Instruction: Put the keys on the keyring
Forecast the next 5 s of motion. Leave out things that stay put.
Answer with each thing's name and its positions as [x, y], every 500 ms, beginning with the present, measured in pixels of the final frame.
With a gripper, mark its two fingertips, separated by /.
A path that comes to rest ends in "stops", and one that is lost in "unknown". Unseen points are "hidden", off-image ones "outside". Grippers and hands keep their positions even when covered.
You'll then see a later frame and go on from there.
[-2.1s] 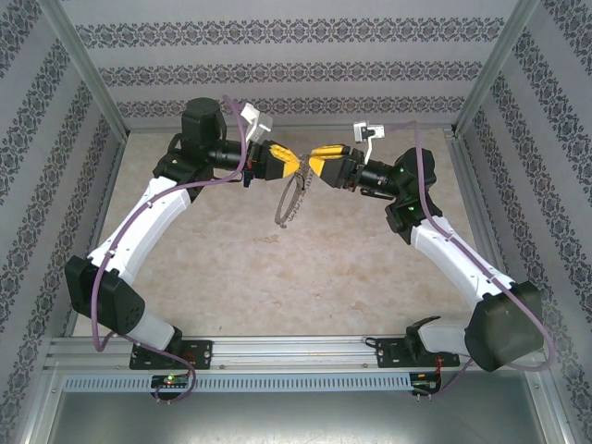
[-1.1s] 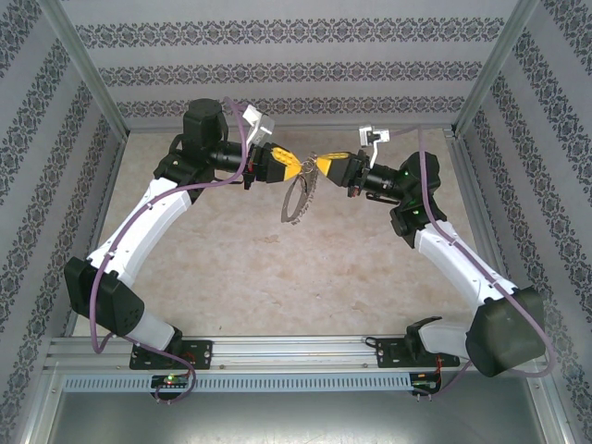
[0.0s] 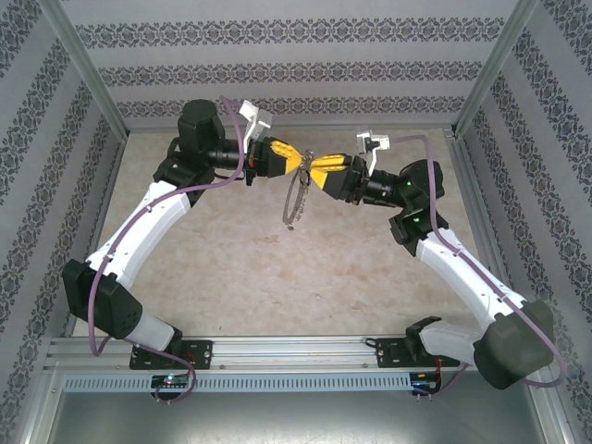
metal hoop with keyrings: [298, 190] [298, 186] [298, 183] [299, 182] [298, 184] [300, 179] [300, 179] [310, 172] [306, 182] [302, 192] [299, 199]
black-headed key: [304, 177] [305, 175] [306, 173] [306, 171] [308, 172] [308, 169] [309, 166] [312, 163] [312, 173] [310, 181] [307, 182]
robot's left gripper: [301, 160]/[301, 161] [301, 155]/[301, 155] [302, 154]/[302, 154] [302, 152]/[302, 152] [302, 151]/[302, 151] [302, 148]/[302, 149] [304, 146]/[304, 147] [288, 132]/[291, 145] [287, 148]/[287, 159] [294, 161]/[293, 168] [299, 165]/[298, 172]
robot's right gripper: [312, 172]/[312, 165] [309, 161]/[310, 154] [308, 156]/[308, 151] [309, 158]/[309, 150] [307, 158]/[307, 152] [306, 155]/[306, 151] [306, 150]/[306, 149] [308, 147]/[308, 147] [309, 160]/[309, 160] [303, 167]/[303, 167] [303, 168]/[303, 168]

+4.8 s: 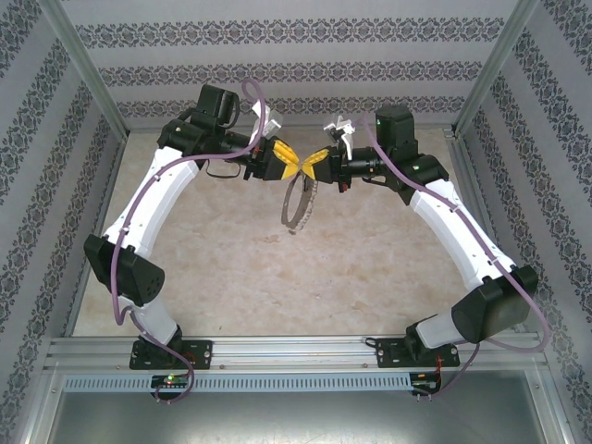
robot's right gripper: [303, 168]/[303, 167] [303, 168]/[303, 168] [303, 169]/[303, 169] [302, 168]/[303, 168] [302, 168]/[303, 168] [302, 169]/[303, 169] [303, 169]/[303, 169] [319, 169]/[324, 158] [315, 188]/[320, 177] [299, 188]/[305, 176] [301, 175]/[302, 174]

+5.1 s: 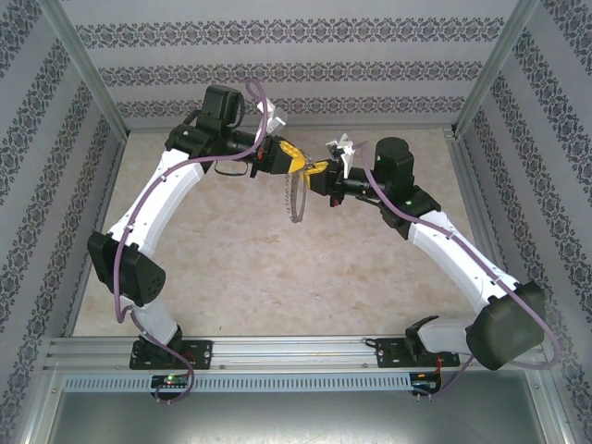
metal hoop with keyrings: [297, 188] [294, 184] [297, 186] [305, 189] [304, 181] [300, 167] [299, 165] [300, 166] [300, 168] [301, 170] [301, 174]
black-headed key: [305, 178] [303, 176] [303, 177] [307, 177] [306, 168] [302, 155] [303, 154] [303, 154] [303, 155] [304, 157] [304, 163]
robot's left gripper: [304, 163]/[304, 164] [304, 163]/[304, 163] [306, 160]/[306, 160] [306, 161]/[306, 161] [305, 150]/[305, 151] [300, 135]/[300, 135] [300, 134]/[300, 134] [300, 133]/[300, 134] [300, 133]/[300, 134] [299, 133]/[300, 133] [277, 123]/[283, 133]
robot's right gripper: [301, 175]/[301, 174] [293, 185]/[293, 185] [299, 194]/[303, 184] [320, 169]/[322, 163] [323, 142]/[325, 137] [321, 142]/[321, 138] [315, 141]/[314, 137] [310, 138]/[309, 135] [305, 136]/[304, 133] [304, 133]/[304, 132] [309, 130]/[309, 130]

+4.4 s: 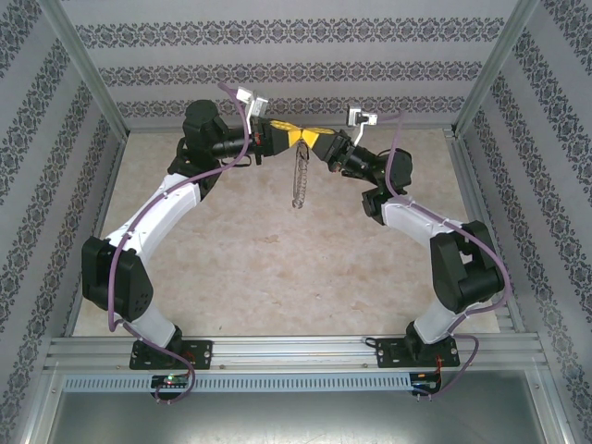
metal hoop with keyrings: [301, 169] [301, 173] [302, 176] [303, 184] [303, 197] [297, 201] [294, 199] [297, 195] [305, 188] [305, 190] [299, 186]
black-headed key: [303, 155] [304, 161] [305, 167] [306, 175] [308, 183] [305, 183] [305, 184] [306, 182] [309, 175] [308, 171] [307, 170]
robot's left gripper: [300, 133]/[300, 133] [282, 126]/[287, 135] [278, 124]/[282, 138] [282, 145]/[284, 157] [291, 160]/[291, 171] [295, 163]/[295, 173] [300, 168]/[299, 173] [299, 171]/[299, 171] [303, 161]/[303, 161] stops
robot's right gripper: [304, 133]/[304, 133] [308, 130]/[308, 130] [309, 140]/[309, 140] [300, 161]/[300, 161] [302, 164]/[302, 164] [300, 167]/[300, 167] [300, 167]/[300, 167] [300, 169]/[302, 163] [315, 176]/[320, 163] [309, 179]/[315, 165] [301, 175]/[304, 168]

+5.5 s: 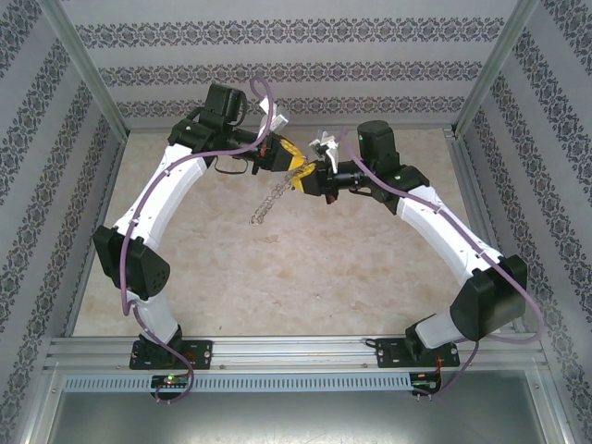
metal hoop with keyrings: [280, 191] [291, 184] [309, 190] [309, 189] [310, 188] [310, 189] [305, 187] [298, 184] [300, 193] stops
robot's left gripper: [303, 161]/[303, 161] [304, 161]/[304, 161] [304, 160]/[304, 161] [304, 158]/[304, 158] [304, 159]/[304, 159] [304, 158]/[304, 158] [305, 156]/[305, 156] [305, 156]/[305, 157] [291, 149]/[291, 160] [291, 157]/[290, 166] [298, 162]/[297, 170]
robot's right gripper: [292, 182]/[292, 182] [292, 193]/[295, 183] [319, 175]/[323, 164] [317, 164]/[320, 156] [311, 153]/[313, 148] [308, 156]/[308, 151] [306, 157]/[307, 154] [307, 157]/[307, 156] [308, 161]/[308, 161] [304, 166]/[305, 165] [304, 168]/[304, 167]

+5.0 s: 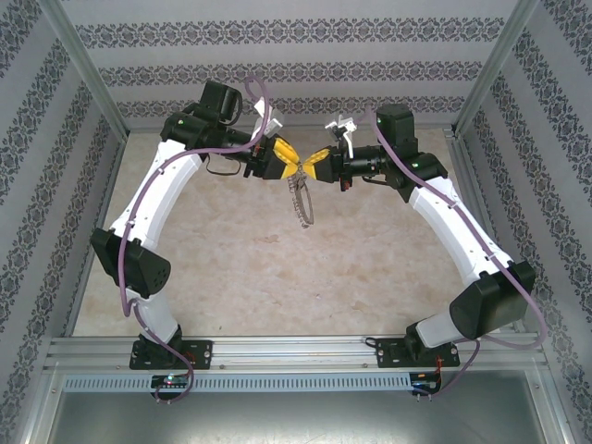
robot's left gripper: [298, 162]/[297, 170] [301, 165]/[300, 171] [302, 167]/[301, 169] [301, 167]/[301, 168] [302, 165]/[302, 165] [303, 165]/[303, 165] [304, 165]/[304, 165] [305, 163]/[305, 163] [306, 166]/[306, 166] [308, 165]/[308, 165] [303, 157]/[303, 157]
robot's right gripper: [304, 168]/[304, 167] [304, 167]/[304, 167] [304, 167]/[304, 167] [304, 167]/[304, 167] [305, 165]/[305, 165] [306, 165]/[306, 165] [306, 164]/[306, 164] [307, 163]/[307, 162] [306, 164]/[309, 156] [326, 155]/[334, 144] [331, 176]/[339, 168]

